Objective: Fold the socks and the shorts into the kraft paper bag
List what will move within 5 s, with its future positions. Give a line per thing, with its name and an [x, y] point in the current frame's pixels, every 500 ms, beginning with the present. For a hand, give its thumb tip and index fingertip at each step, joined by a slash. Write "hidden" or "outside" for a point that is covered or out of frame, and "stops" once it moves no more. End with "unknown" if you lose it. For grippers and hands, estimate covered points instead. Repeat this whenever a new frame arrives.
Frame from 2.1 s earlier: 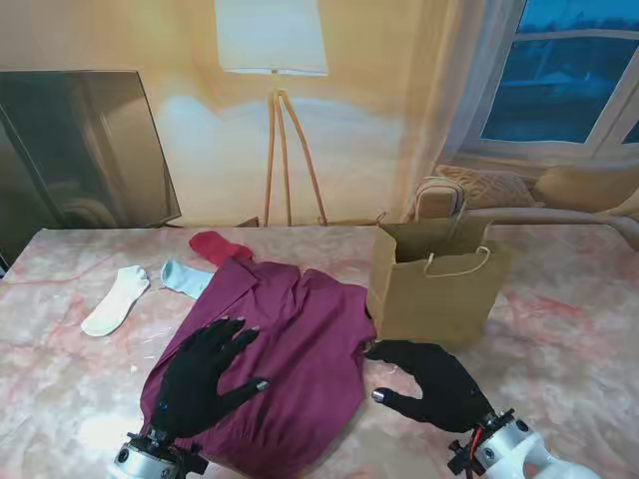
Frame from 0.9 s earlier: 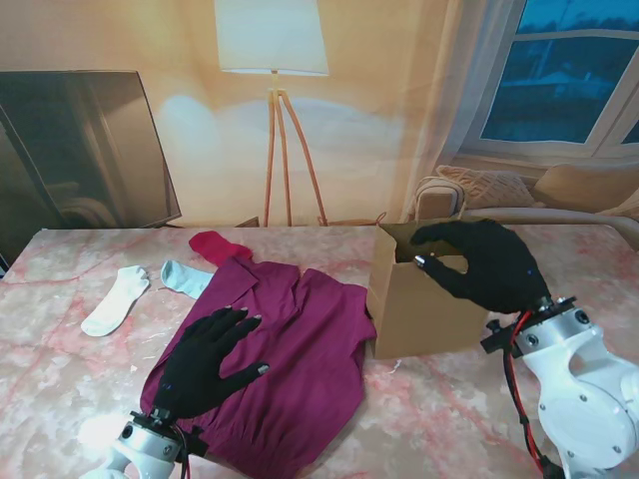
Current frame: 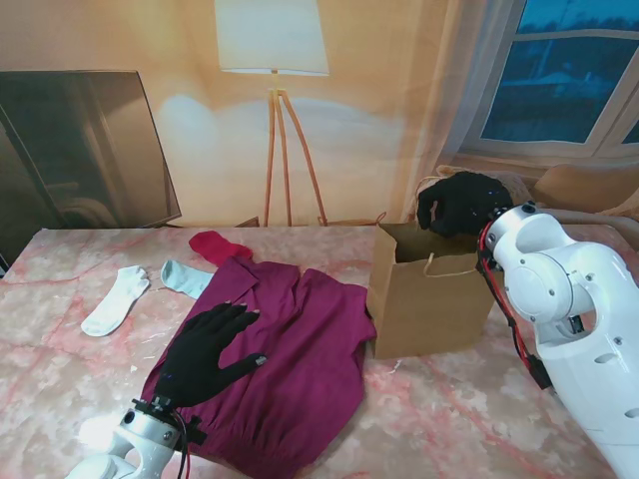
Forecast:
left black-gloved robot hand: [263, 359]/[257, 312] [263, 359]/[257, 312] [262, 358]/[256, 312] [262, 357]/[255, 311] [262, 356]/[255, 311] [263, 356]/[256, 311] [260, 356]/[254, 311] [223, 337]/[216, 301] [177, 313]/[169, 290] [141, 297]/[129, 290] [136, 305]/[121, 304]
right black-gloved robot hand: [434, 228]/[423, 226] [433, 255]/[423, 249] [439, 274]/[415, 241] [435, 271]/[415, 227] [429, 251]/[423, 201] [427, 266]/[418, 213] [411, 336]/[399, 288] [394, 359]/[382, 315] [378, 370]/[367, 328] [370, 371]/[360, 333] [365, 368]/[355, 332]

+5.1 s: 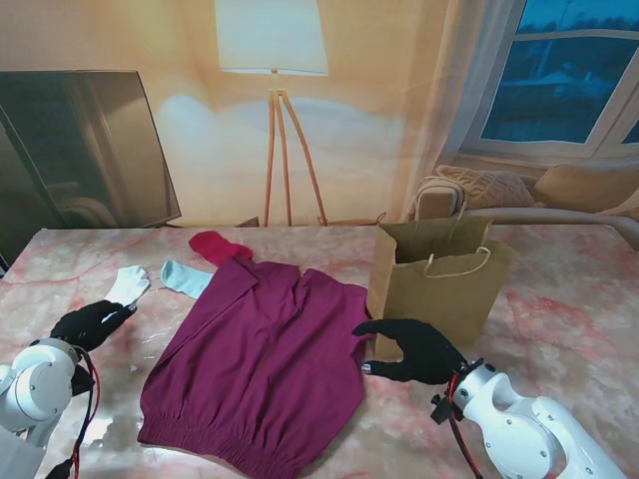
white sock: [117, 300] [115, 304] [113, 324] [140, 372] [135, 361] [134, 353] [134, 354] [132, 367] [133, 383] stops
left black-gloved robot hand: [135, 306]/[120, 306] [131, 323]/[110, 330] [135, 342]/[110, 352] [164, 366]/[146, 399] [153, 347]/[139, 358] [152, 329]/[136, 339] [156, 332]/[138, 351] [146, 335]/[138, 342] [132, 332]/[140, 317] [134, 336]/[141, 307] [137, 347]/[140, 323]

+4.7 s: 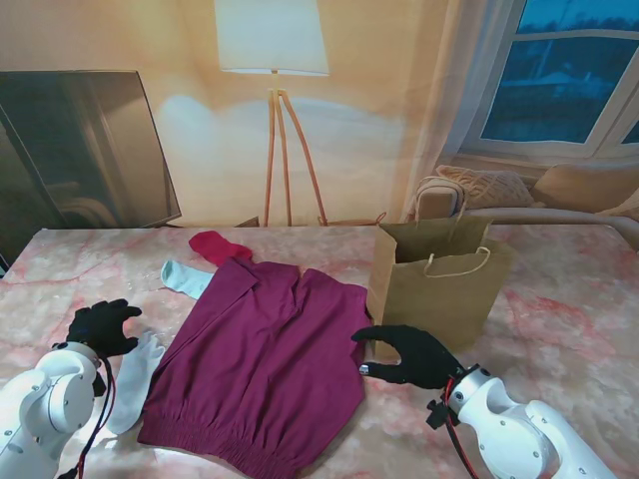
white sock: [133, 383] [133, 383] [132, 382] [134, 350] [130, 350] [128, 363] [129, 363] [130, 363] [128, 364] [128, 361] [136, 341]
left black-gloved robot hand: [136, 342]/[140, 311] [139, 350]/[141, 331] [137, 345]/[139, 332] [130, 315]/[133, 303] [128, 327]/[131, 319] [123, 373]/[127, 361] [123, 359]/[115, 356] [120, 359]/[108, 333] [118, 366]/[109, 337] [120, 367]/[114, 352] [127, 344]/[121, 332]
right black-gloved robot hand: [360, 369]/[352, 337] [359, 369]/[350, 338] [357, 369]/[349, 339] [357, 369]/[348, 339] [356, 370]/[347, 339] [354, 374]/[345, 343] [355, 378]/[346, 346] [355, 378]/[346, 346] [355, 378]/[346, 346] [354, 377]/[345, 346] [348, 374]/[339, 342]

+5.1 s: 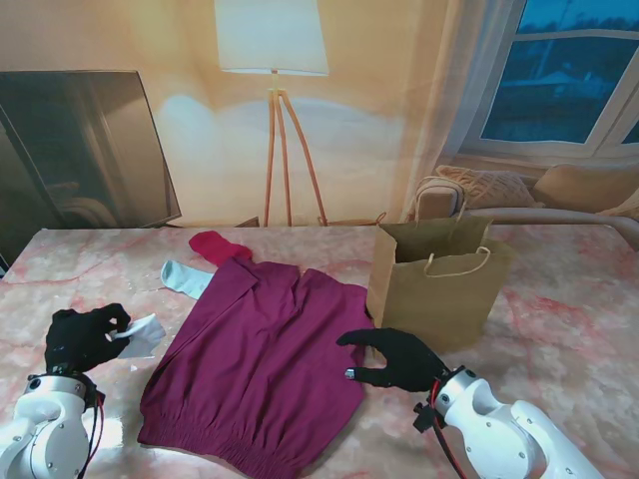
white sock: [138, 337] [208, 336] [272, 334] [280, 339] [289, 343] [291, 348] [288, 343] [308, 306] [340, 277] [384, 252] [427, 228]
left black-gloved robot hand: [128, 340]/[122, 329] [196, 338]/[192, 327] [258, 336]/[255, 324] [265, 340]/[264, 327] [273, 343]/[274, 329] [277, 345]/[278, 331] [277, 343]/[283, 325] [256, 345]/[253, 302] [245, 345]/[239, 293] [241, 345]/[233, 294] [237, 344]/[228, 294]
right black-gloved robot hand: [346, 373]/[337, 341] [313, 371]/[305, 322] [303, 378]/[295, 300] [299, 371]/[290, 310] [296, 362]/[285, 320] [295, 351]/[285, 329] [294, 340]/[286, 325] [316, 300]/[305, 287] [349, 268]/[336, 257] [391, 241]/[379, 231] [432, 215]/[421, 205]

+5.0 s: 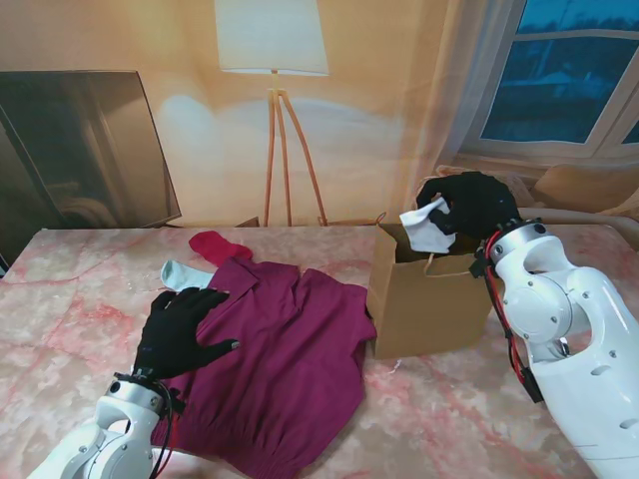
light blue sock: [196, 281] [196, 281] [196, 281] [196, 281] [196, 281] [196, 281] [196, 281] [196, 281] [195, 282] [189, 289] [170, 310]
left black-gloved robot hand: [237, 344]/[228, 294] [235, 343]/[226, 293] [233, 342]/[224, 292] [225, 332]/[215, 288] [218, 321]/[206, 282] [210, 310]/[198, 278] [203, 294]/[194, 273] [195, 278]/[189, 268] [197, 277]/[187, 275] [193, 289]/[177, 292] [177, 312]/[157, 317]
right black-gloved robot hand: [432, 215]/[421, 205] [428, 219]/[424, 199] [423, 224]/[426, 194] [399, 270]/[397, 240] [374, 319]/[366, 288] [353, 358]/[342, 326] [354, 354]/[345, 327] [354, 350]/[347, 327] [354, 346]/[347, 325] [352, 350]/[345, 331] [352, 363]/[345, 341]

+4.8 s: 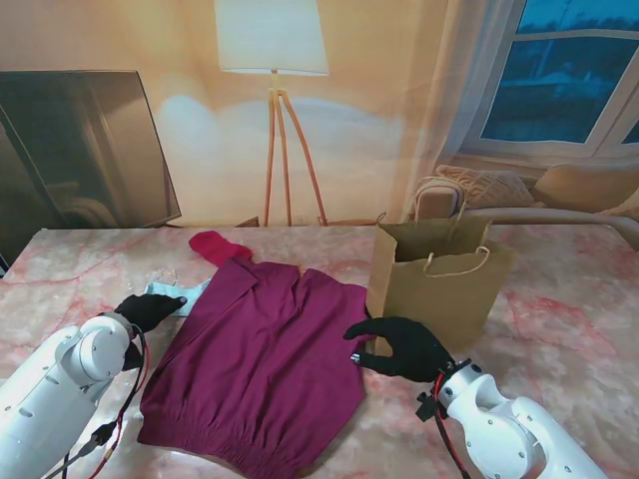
light blue sock: [180, 297] [152, 333] [127, 368] [117, 382] [117, 383] [117, 383] [117, 383] [116, 383] [117, 378] [119, 369] [121, 357]
left black-gloved robot hand: [185, 299]/[166, 304] [163, 334]/[142, 340] [144, 362]/[123, 368] [139, 360]/[114, 380] [135, 356]/[119, 362] [137, 359]/[141, 341] [141, 367]/[155, 338] [139, 364]/[141, 354] [134, 348]/[137, 343] [131, 336]/[137, 331] [130, 323]/[139, 318]
right black-gloved robot hand: [352, 357]/[345, 336] [352, 374]/[344, 349] [348, 377]/[339, 351] [347, 370]/[338, 345] [346, 366]/[337, 343] stops

